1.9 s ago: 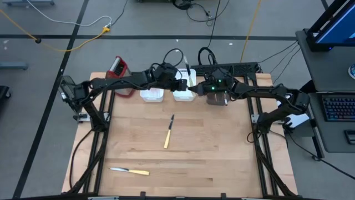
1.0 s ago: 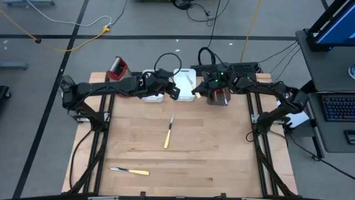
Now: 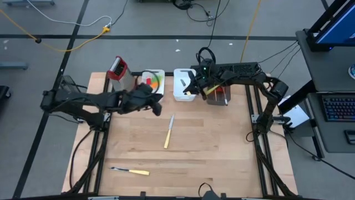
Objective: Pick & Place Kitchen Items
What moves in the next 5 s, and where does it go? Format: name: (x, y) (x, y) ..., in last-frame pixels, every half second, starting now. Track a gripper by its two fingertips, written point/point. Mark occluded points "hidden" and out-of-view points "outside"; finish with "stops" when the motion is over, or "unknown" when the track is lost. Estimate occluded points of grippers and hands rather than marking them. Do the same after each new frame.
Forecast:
robot's left gripper: (162, 94)/(163, 95) (159, 102)/(160, 103) (160, 104)/(160, 105) (160, 104)/(160, 105) (160, 105)/(161, 106) (160, 105)/(161, 106) (160, 105)/(160, 106) (160, 105)/(160, 106) (160, 105)/(160, 106) (160, 106)/(160, 107) (164, 116)/(165, 117)
robot's right gripper: (183, 92)/(184, 93) (186, 88)/(186, 89) (182, 87)/(183, 89) (180, 84)/(182, 88) (181, 83)/(182, 87) (182, 86)/(183, 88) (184, 87)/(185, 89) (185, 88)/(185, 90) (185, 88)/(186, 91) (185, 86)/(186, 88) (190, 83)/(190, 83)

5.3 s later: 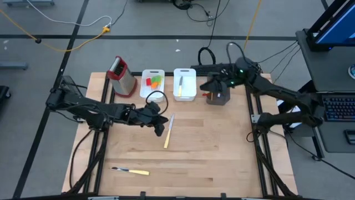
robot's left gripper: (168, 119)/(169, 120) (174, 126)/(175, 127) (170, 135)/(171, 135) (170, 133)/(171, 133) (166, 135)/(173, 136) (164, 142)/(170, 143) (166, 141)/(167, 141) (169, 136)/(170, 136) (174, 134)/(175, 134) (177, 133)/(178, 133) (173, 129)/(180, 129)
robot's right gripper: (201, 88)/(200, 87) (218, 96)/(217, 94) (224, 104)/(222, 101) (224, 106)/(222, 103) (224, 106)/(222, 103) (224, 106)/(222, 103) (224, 106)/(222, 103) (223, 106)/(222, 104) stops

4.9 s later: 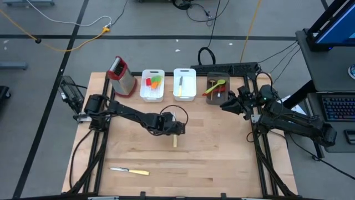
yellow-handled knife: (175, 130) (175, 130) (176, 130) (176, 130) (176, 129) (179, 125) (193, 117) (190, 92) (185, 81) stops
robot's left gripper: (172, 130)/(179, 130) (173, 131)/(179, 131) (174, 130)/(175, 130) (174, 129)/(174, 129) (174, 128)/(175, 128) (177, 124)/(178, 124) (194, 117)/(194, 117) (190, 90)/(191, 90) (183, 77)/(183, 77) (188, 86)/(188, 86) (187, 86)/(187, 85)

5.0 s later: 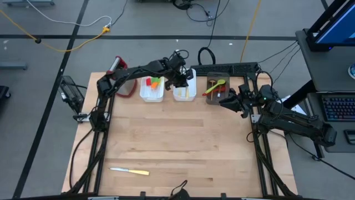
robot's left gripper: (187, 86)/(187, 85) (185, 85)/(187, 84) (187, 84)/(189, 83) (191, 96)/(193, 96) (176, 133)/(179, 134) (159, 138)/(162, 139) (145, 158)/(149, 158) (143, 167)/(147, 167) (148, 177)/(151, 177) (140, 176)/(144, 176) (135, 172)/(138, 173)

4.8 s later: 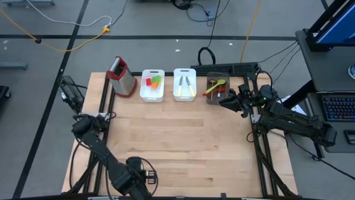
robot's left gripper: (138, 175)/(141, 175) (132, 172)/(135, 173) (142, 175)/(150, 174) (144, 170)/(154, 167) (124, 177)/(134, 174) (131, 166)/(139, 172) (133, 167)/(137, 176) (130, 167)/(132, 176) (136, 170)/(136, 176) (137, 171)/(137, 172) (138, 169)/(138, 170)

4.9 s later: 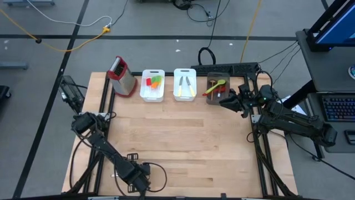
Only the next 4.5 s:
yellow-handled knife: (131, 173) (140, 167) (152, 157) (162, 151) (168, 146) (170, 143) (171, 144) (178, 150) (183, 151) (187, 148)
robot's left gripper: (138, 169)/(138, 171) (143, 164)/(143, 165) (154, 154)/(154, 156) (167, 148)/(167, 150) (171, 145)/(171, 146) (172, 140)/(173, 141) (174, 139)/(175, 141) (178, 144)/(179, 145) (184, 146)/(186, 146) (190, 141)/(191, 141)
robot's right gripper: (221, 104)/(219, 102) (220, 103)/(219, 101) (220, 94)/(219, 93) (220, 88)/(220, 87) (211, 105)/(210, 104) (211, 130)/(209, 127) (202, 131)/(200, 125) (195, 132)/(194, 125) stops

